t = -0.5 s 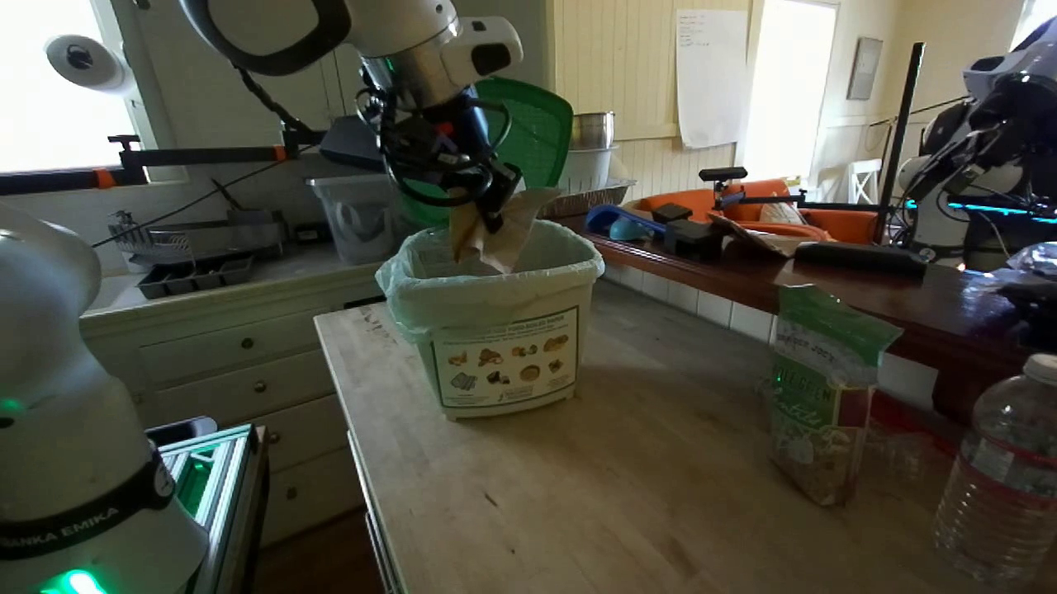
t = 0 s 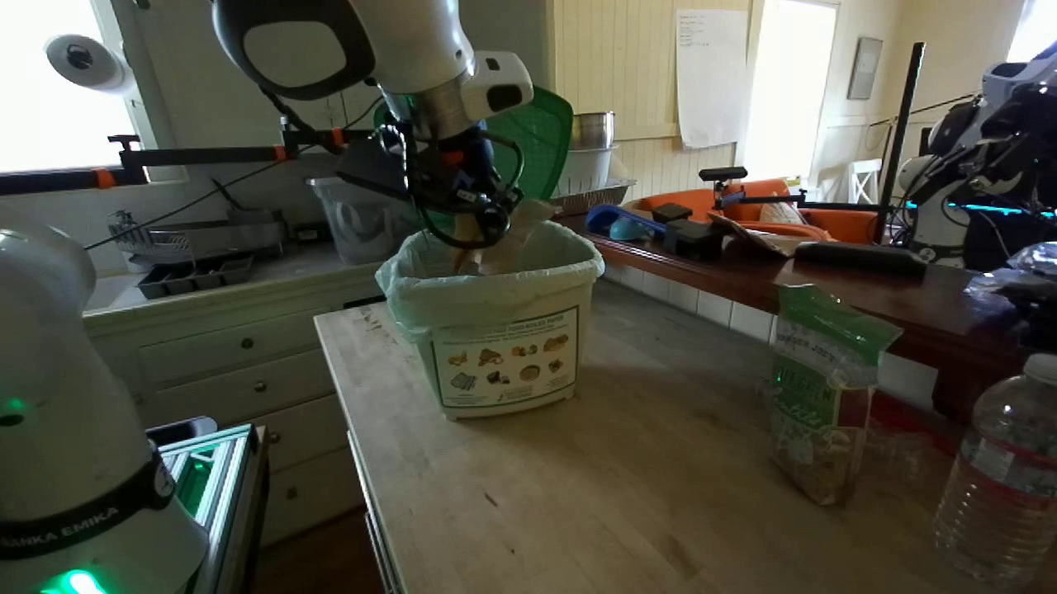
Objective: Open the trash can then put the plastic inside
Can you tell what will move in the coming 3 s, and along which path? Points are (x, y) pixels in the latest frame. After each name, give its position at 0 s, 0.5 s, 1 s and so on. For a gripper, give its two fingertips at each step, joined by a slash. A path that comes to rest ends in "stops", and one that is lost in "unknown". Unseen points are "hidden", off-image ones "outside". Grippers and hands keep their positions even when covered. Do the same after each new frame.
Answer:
gripper: (493, 242)/(488, 240) (509, 245)/(473, 232) (519, 240)/(465, 220) (527, 222)/(473, 202) (536, 216)/(492, 191) (535, 237)/(507, 205) (534, 261)/(512, 226)

